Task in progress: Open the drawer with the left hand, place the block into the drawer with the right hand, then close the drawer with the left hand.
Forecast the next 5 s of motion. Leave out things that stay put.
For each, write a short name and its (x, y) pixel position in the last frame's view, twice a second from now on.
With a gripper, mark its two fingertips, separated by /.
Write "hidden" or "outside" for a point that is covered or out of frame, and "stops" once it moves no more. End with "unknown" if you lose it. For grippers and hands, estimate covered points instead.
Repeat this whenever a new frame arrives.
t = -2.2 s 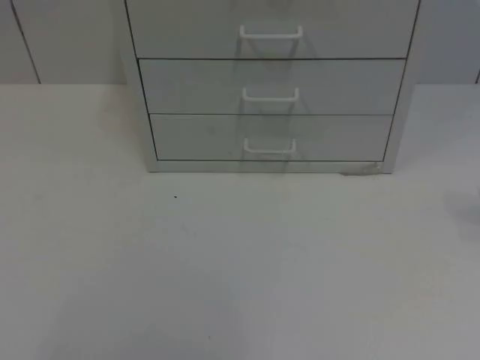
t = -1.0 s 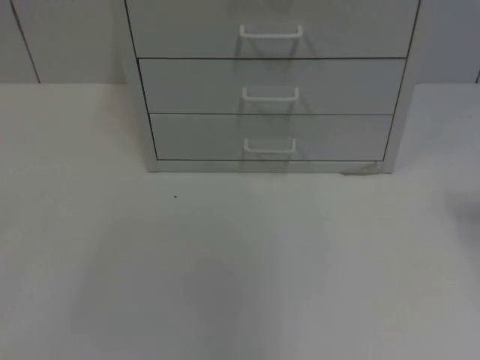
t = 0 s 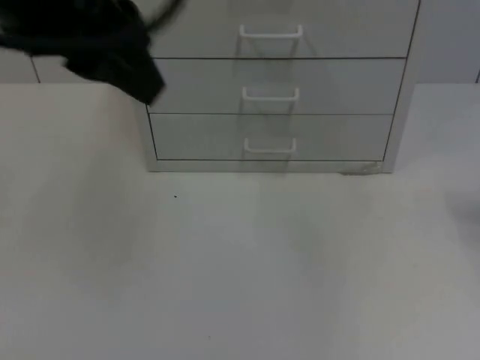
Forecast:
white drawer with handle: (271, 137) (271, 137) (271, 137) (271, 137) (271, 137) (271, 137) (271, 137) (271, 137) (271, 137) (271, 143) (272, 163)
robot's left gripper: (119, 74)/(152, 95) (233, 165)/(245, 203) (258, 173)/(260, 210) (289, 162)/(289, 188) (270, 159)/(271, 189) (265, 157)/(267, 186) (258, 146)/(262, 177) (283, 140)/(287, 171) (265, 153)/(267, 181) (266, 167)/(266, 171) (271, 226)/(270, 230)

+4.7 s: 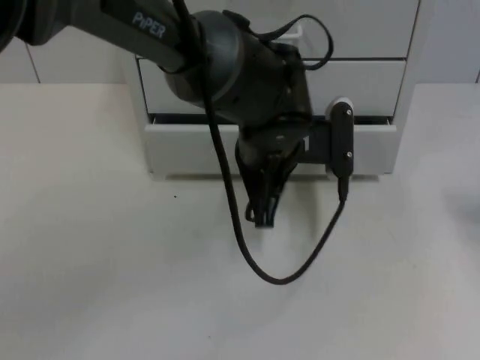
white drawer with handle: (271, 145) (272, 175) (273, 193) stops
robot's left gripper: (267, 185)/(267, 188) (273, 251)/(273, 255) (267, 295)/(267, 299) (274, 294)/(271, 358) (305, 236)/(310, 323) (267, 110)/(303, 191) outside outside outside outside outside

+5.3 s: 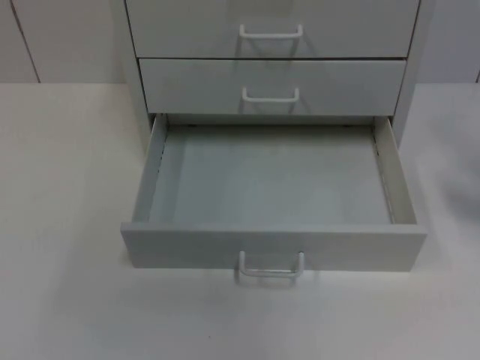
blue block: hidden hidden hidden hidden hidden (413, 92) (317, 143) (297, 176) (289, 195) stops
robot's right gripper: outside outside outside outside outside (375, 106)/(415, 101) (300, 148)/(337, 142) (277, 197)/(311, 192) (270, 203)/(314, 197) (284, 111)/(347, 106) (330, 136)/(397, 118)

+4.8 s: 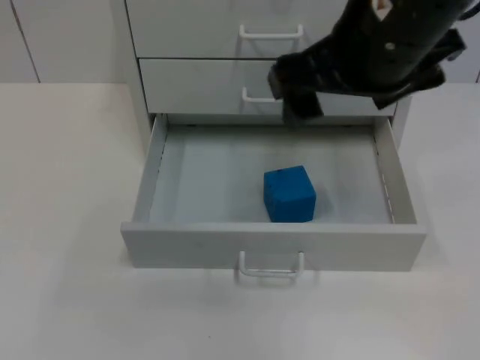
white drawer with handle: (273, 193) (273, 193) (273, 193) (273, 193) (273, 193) (273, 193) (273, 193) (273, 193) (273, 193) (272, 192) (271, 174)
blue block: (289, 195) (289, 195) (289, 195) (289, 195) (289, 195) (289, 195) (289, 195) (289, 195) (289, 195) (289, 193) (286, 168)
robot's left gripper: outside outside outside outside outside outside/(27, 105) (190, 214)/(209, 241) (244, 255)/(251, 289) (256, 279)/(256, 280) (273, 270)/(273, 271) (265, 222)/(265, 222)
robot's right gripper: (307, 116)/(373, 102) (385, 161)/(455, 137) outside outside outside outside outside outside outside outside outside

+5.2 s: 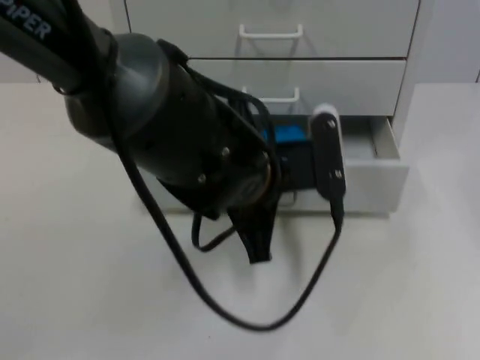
white drawer with handle: (271, 164) (271, 142) (271, 139) stops
robot's left gripper: (260, 188)/(260, 188) (232, 147)/(232, 147) (231, 144)/(231, 144) (222, 142)/(222, 142) (222, 154)/(222, 154) (217, 130)/(217, 130) (62, 64)/(62, 64) outside outside outside outside

